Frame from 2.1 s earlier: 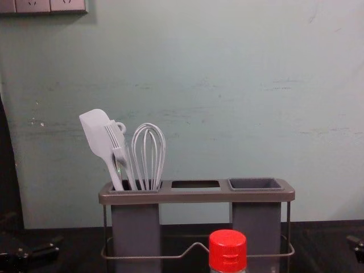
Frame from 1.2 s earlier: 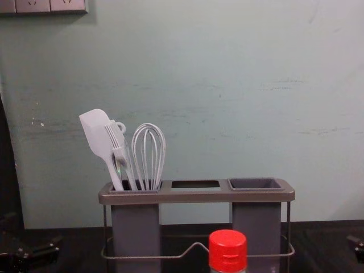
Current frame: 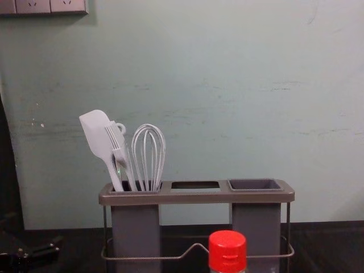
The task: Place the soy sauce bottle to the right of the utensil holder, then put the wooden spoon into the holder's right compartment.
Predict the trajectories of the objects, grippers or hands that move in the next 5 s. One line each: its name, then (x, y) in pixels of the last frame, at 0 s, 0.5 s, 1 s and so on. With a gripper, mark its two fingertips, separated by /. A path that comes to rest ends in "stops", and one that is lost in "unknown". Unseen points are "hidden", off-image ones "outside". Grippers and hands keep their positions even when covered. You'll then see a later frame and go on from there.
soy sauce bottle with red cap: (227, 262) (227, 262) (227, 262) (227, 262) (227, 262) (227, 262) (235, 255) (246, 244) (317, 238) (354, 234) (347, 232)
right gripper: outside outside (296, 270)/(340, 247) (260, 272)/(291, 253) (226, 269)/(267, 249) (191, 266)/(244, 245) (201, 241)/(246, 227) (222, 206)/(264, 196) (300, 192)/(332, 188) (344, 187)/(363, 184) (338, 184)/(359, 181)

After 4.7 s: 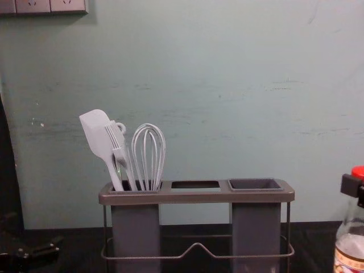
soy sauce bottle with red cap: (355, 232) (342, 232) (330, 232) (319, 232) (312, 232) stops
right gripper: (346, 184)/(363, 181) (333, 184)/(355, 182) (321, 184)/(347, 182) (314, 176)/(347, 172) (317, 156)/(358, 147) (295, 209)/(344, 191) (295, 255)/(338, 244) (318, 261)/(347, 267) (321, 266)/(349, 270) outside outside

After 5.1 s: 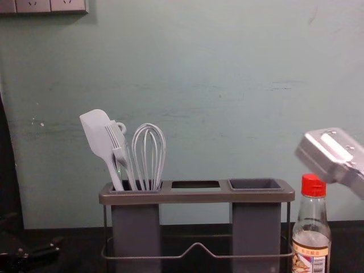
wooden spoon: hidden hidden hidden hidden hidden hidden hidden (286, 265) (326, 207) (356, 181) (355, 181)
right gripper: outside outside outside outside outside outside outside (259, 272)/(308, 262) (270, 188)/(329, 161) (318, 172)/(363, 162) (316, 172)/(363, 162)

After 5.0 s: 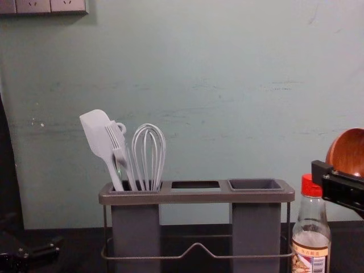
wooden spoon: (355, 181) (351, 151) (293, 104) (253, 85) (245, 116) (250, 154) (253, 166) (252, 169) (246, 177) (240, 185) (237, 188)
right gripper: (316, 172)/(363, 162) (307, 134)/(358, 124) (248, 68)/(297, 51) (215, 40)/(260, 25) (215, 68)/(259, 59) (223, 105)/(267, 98) (225, 117)/(270, 111) (227, 116)/(272, 110) (235, 102)/(283, 96) (243, 88)/(294, 81) (292, 87)/(326, 81)

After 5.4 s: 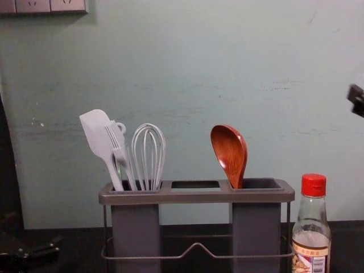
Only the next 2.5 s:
right gripper: (353, 93)/(363, 88) (349, 140)/(358, 139) (345, 187)/(353, 190) (343, 215)/(351, 220) stops

